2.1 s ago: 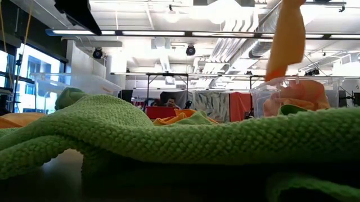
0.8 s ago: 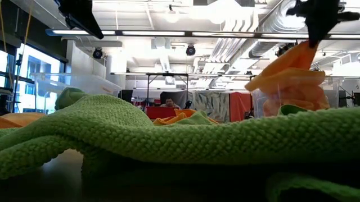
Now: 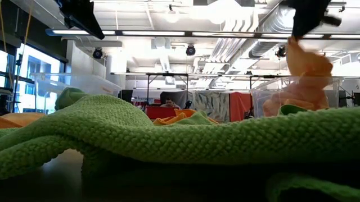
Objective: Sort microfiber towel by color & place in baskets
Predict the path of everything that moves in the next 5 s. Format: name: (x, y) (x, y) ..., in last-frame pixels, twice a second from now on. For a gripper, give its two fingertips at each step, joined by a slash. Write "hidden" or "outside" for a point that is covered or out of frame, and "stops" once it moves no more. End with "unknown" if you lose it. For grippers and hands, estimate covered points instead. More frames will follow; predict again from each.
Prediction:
orange microfiber towel: (308, 68) (302, 80) (298, 86) (295, 88) (293, 88) (292, 88) (291, 91) (290, 95) (289, 97) (286, 92) (286, 93)
robot's left gripper: (103, 38)/(103, 38) (103, 37)/(103, 37) (103, 37)/(103, 37) (103, 38)/(103, 38) (103, 38)/(103, 38) (105, 43)/(105, 43) (105, 49)/(105, 49) stops
robot's right gripper: (293, 45)/(293, 45) (293, 79)/(293, 79) (289, 101)/(289, 101) (277, 90)/(280, 90) (289, 64)/(297, 64) (313, 82)/(313, 82) (288, 88)/(288, 88) (289, 107)/(289, 107) (286, 108)/(286, 108) (284, 79)/(285, 77) (281, 45)/(282, 45)

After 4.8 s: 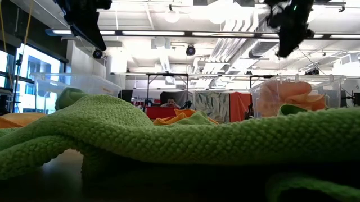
green microfiber towel: (172, 122) (172, 122) (172, 122) (172, 122) (172, 122) (172, 122) (172, 122) (152, 95) (133, 67) (110, 46) (84, 29)
robot's left gripper: (105, 49)/(105, 49) (100, 36)/(100, 36) (95, 32)/(95, 32) (108, 31)/(108, 31) (129, 86)/(129, 86) (134, 132)/(130, 134) (135, 137)/(135, 137) (147, 71)/(147, 71) outside outside outside
robot's right gripper: (281, 56)/(283, 57) (260, 27)/(260, 27) (277, 22)/(277, 22) (297, 26)/(297, 26) (300, 27)/(300, 27) (293, 26)/(293, 26) (292, 26)/(292, 26) (288, 25)/(288, 25) (289, 40)/(289, 40) (286, 38)/(286, 38) (283, 36)/(283, 36)

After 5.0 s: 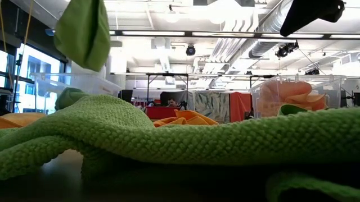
green microfiber towel: (84, 29) (77, 36) (74, 50) (80, 66) (80, 71) (77, 65) (86, 70) (80, 78) (77, 90) (76, 99) (75, 102)
robot's left gripper: outside outside outside (97, 16)/(97, 16) (96, 37)/(96, 37) (86, 21)/(86, 21) (87, 31)/(87, 31) (86, 60)/(86, 60) (91, 88)/(91, 88) (88, 104)/(88, 104) (90, 109)/(90, 110)
robot's right gripper: (283, 36)/(283, 36) (279, 34)/(279, 34) (276, 34)/(276, 34) (274, 32)/(274, 32) (274, 31)/(274, 31) (274, 31)/(274, 31) (273, 31)/(273, 31) (271, 31)/(271, 31) (262, 34)/(262, 34) (258, 31)/(258, 31) (252, 35)/(252, 35)

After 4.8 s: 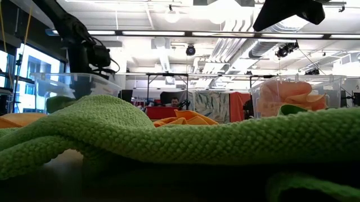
robot's left gripper: (86, 110)/(86, 110) (90, 109)/(91, 110) (82, 87)/(83, 87) (92, 71)/(94, 70) (116, 52)/(116, 52) (125, 36)/(125, 36) (122, 45)/(122, 45) stops
robot's right gripper: (255, 32)/(255, 32) (249, 38)/(249, 38) (248, 38)/(248, 38) (247, 38)/(247, 38) (246, 42)/(246, 42) (254, 47)/(254, 47) (317, 84)/(317, 85) outside outside outside (300, 3)/(300, 3)

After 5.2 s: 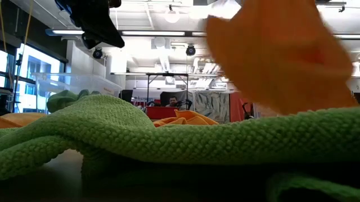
orange microfiber towel: (284, 56) (280, 49) (280, 39) (292, 36) (292, 51) (303, 73) (303, 88) (301, 92) stops
robot's left gripper: (122, 45)/(122, 45) (122, 45)/(122, 45) (121, 48)/(121, 48) (117, 57)/(117, 57) (119, 59)/(119, 59) (118, 58)/(118, 58) stops
robot's right gripper: outside outside outside outside outside (282, 27)/(282, 27) (290, 70)/(290, 70) (291, 92)/(291, 92) (288, 99)/(288, 99) (292, 97)/(292, 97) (281, 70)/(285, 71)

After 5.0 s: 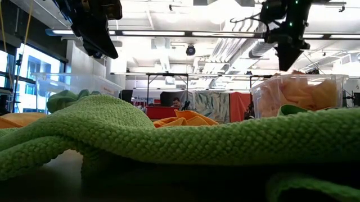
orange microfiber towel: (25, 122) (25, 122) (25, 122) (25, 122) (25, 122) (25, 122) (41, 116) (79, 100) (108, 75) (130, 68) (152, 73)
robot's left gripper: (116, 57)/(116, 57) (115, 56)/(115, 56) (110, 59)/(110, 59) (92, 89)/(95, 86) (59, 114)/(63, 114) (43, 130)/(48, 132) (44, 136)/(48, 137) (80, 95)/(80, 95) outside outside outside
robot's right gripper: (281, 70)/(285, 71) (286, 52)/(291, 53) (262, 32)/(263, 33) (253, 34)/(253, 34) (252, 33)/(252, 33) (252, 33)/(252, 33) (251, 33)/(251, 33) (251, 33)/(251, 33) (247, 30)/(247, 30) (220, 12)/(221, 13) outside/(175, 6)

